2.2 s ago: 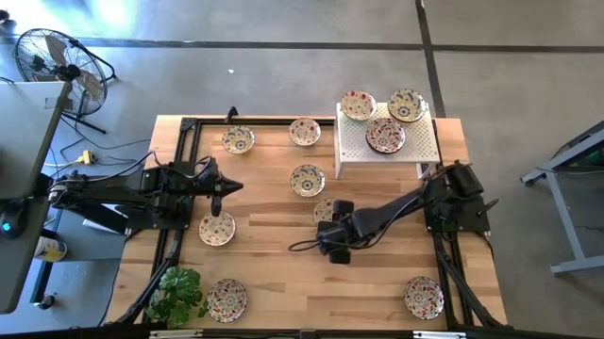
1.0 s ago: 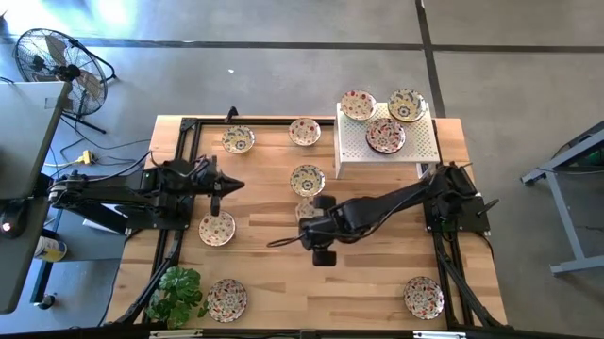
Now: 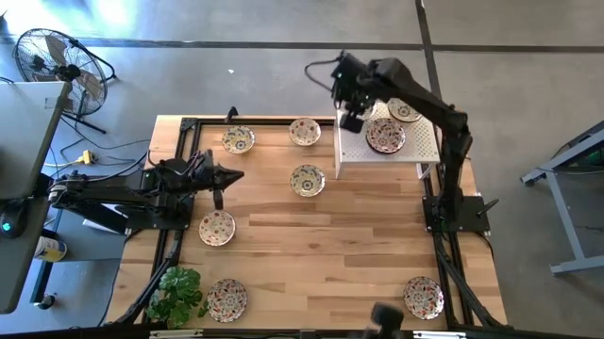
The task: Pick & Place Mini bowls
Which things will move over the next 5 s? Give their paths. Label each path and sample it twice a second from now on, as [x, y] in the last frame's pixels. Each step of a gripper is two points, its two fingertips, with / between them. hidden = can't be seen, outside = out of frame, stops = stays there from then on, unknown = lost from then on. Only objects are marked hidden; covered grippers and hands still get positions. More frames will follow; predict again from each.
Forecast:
robot's left gripper: [244, 173]/[244, 173] [243, 171]/[243, 171] [243, 170]/[243, 170] [242, 171]/[242, 171] [239, 166]/[239, 166] [240, 171]/[240, 171] [247, 167]/[247, 167] [245, 135]/[245, 135] [232, 123]/[238, 124] [226, 126]/[236, 127] [224, 135]/[233, 138]
robot's right gripper: [350, 108]/[351, 107] [352, 111]/[353, 110] [350, 114]/[351, 112] [350, 116]/[354, 109] [323, 116]/[323, 115] [294, 137]/[294, 137] [324, 152]/[324, 151] [347, 149]/[347, 149] stops

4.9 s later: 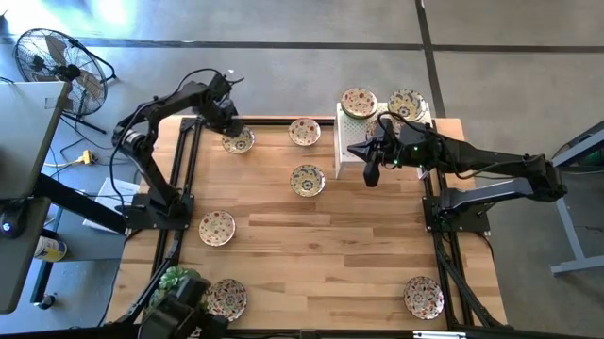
blue and yellow patterned bowl: [238, 139] [240, 140] [236, 143] [247, 154] [277, 192] [281, 212] [296, 220] [309, 229] [318, 229] stops
robot's left gripper: [224, 134]/[233, 137] [226, 139]/[232, 141] [224, 139]/[224, 139] [234, 146]/[234, 146] [264, 185]/[264, 185] [271, 211]/[271, 211] [286, 215]/[286, 215] [298, 223]/[298, 223] [305, 221]/[307, 223] stops
robot's right gripper: [347, 149]/[347, 148] [347, 148]/[347, 148] [347, 147]/[347, 147] [347, 150]/[347, 150] [346, 160]/[346, 160] [346, 176]/[346, 176] [341, 207]/[342, 207] [338, 217]/[338, 216] [338, 218]/[339, 217] [338, 219]/[339, 216] [336, 221]/[339, 210]

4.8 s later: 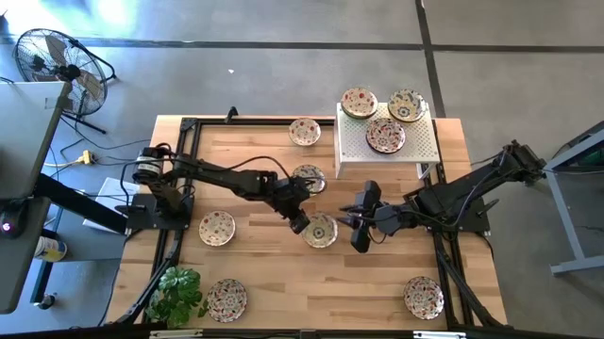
robot's left gripper: [305, 219]/[308, 223] [296, 211]/[301, 217] [296, 202]/[297, 203] [302, 209]/[302, 209] [286, 208]/[286, 208] [280, 199]/[280, 199] [269, 195]/[269, 195] [266, 197]/[266, 197] [265, 203]/[265, 203] stops
robot's right gripper: [337, 219]/[339, 211] [336, 220]/[339, 209] [335, 219]/[338, 208] [339, 223]/[343, 210] [341, 214]/[345, 201] [344, 216]/[347, 203] [331, 235]/[334, 221] [326, 246]/[326, 230] [321, 252]/[320, 236] [315, 252]/[314, 245] [307, 245]/[307, 245]

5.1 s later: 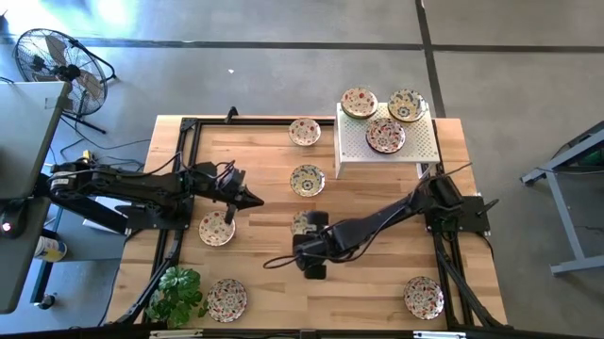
blue and yellow patterned bowl: [308, 226] [311, 198] hidden hidden [405, 105] [405, 105] [405, 105] [405, 105] [405, 105] [405, 105] hidden
robot's left gripper: [264, 204]/[264, 204] [258, 175]/[258, 175] [257, 169]/[257, 169] [257, 163]/[257, 163] stops
robot's right gripper: [305, 245]/[305, 244] [310, 217]/[310, 216] [354, 133]/[354, 132] [396, 111]/[397, 110] [403, 113]/[404, 113] [401, 115]/[402, 114] [399, 116]/[402, 113] [398, 116]/[405, 109] [396, 117]/[402, 111] [373, 105]/[374, 104] [336, 115]/[336, 115]

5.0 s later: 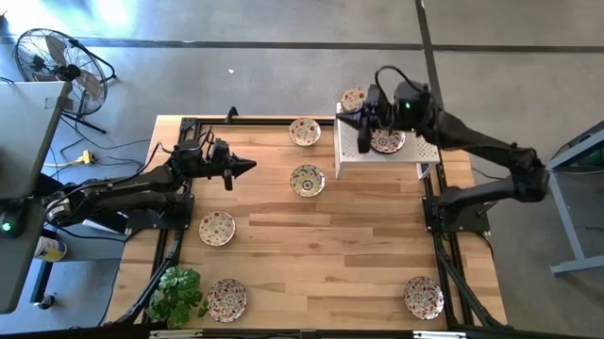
red patterned bowl: [424, 298] [424, 298] [424, 298] [424, 298] [424, 298] [404, 281] [356, 241] [349, 215] stops
robot's right gripper: [336, 115]/[336, 115] [352, 161]/[352, 160] [393, 232]/[394, 224] [417, 277]/[414, 266] [415, 287]/[410, 276] [408, 287]/[407, 286] [366, 241]/[366, 241] [360, 218]/[361, 218] [366, 217]/[373, 217] [357, 231]/[360, 220] [349, 242]/[351, 228]

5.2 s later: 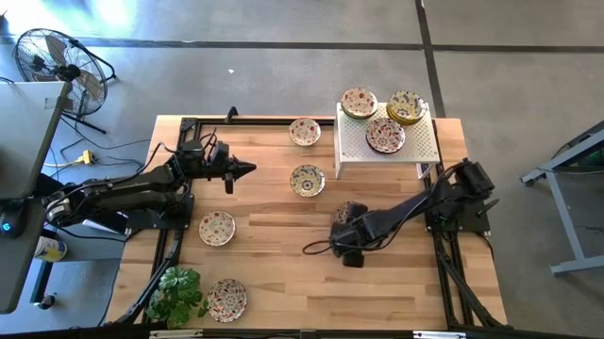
red patterned bowl: [350, 218] [345, 220] [352, 179] [369, 126] [384, 132] [385, 135] [385, 135] hidden hidden [385, 137] [385, 137]
robot's right gripper: [346, 243]/[348, 232] [342, 241]/[342, 240] [341, 216]/[341, 215] [367, 137]/[367, 136] [374, 141]/[375, 140] [376, 146]/[377, 144] [373, 153]/[377, 143] [376, 150]/[379, 144] [372, 148]/[378, 137] [359, 137]/[364, 127] [353, 125]/[354, 122]

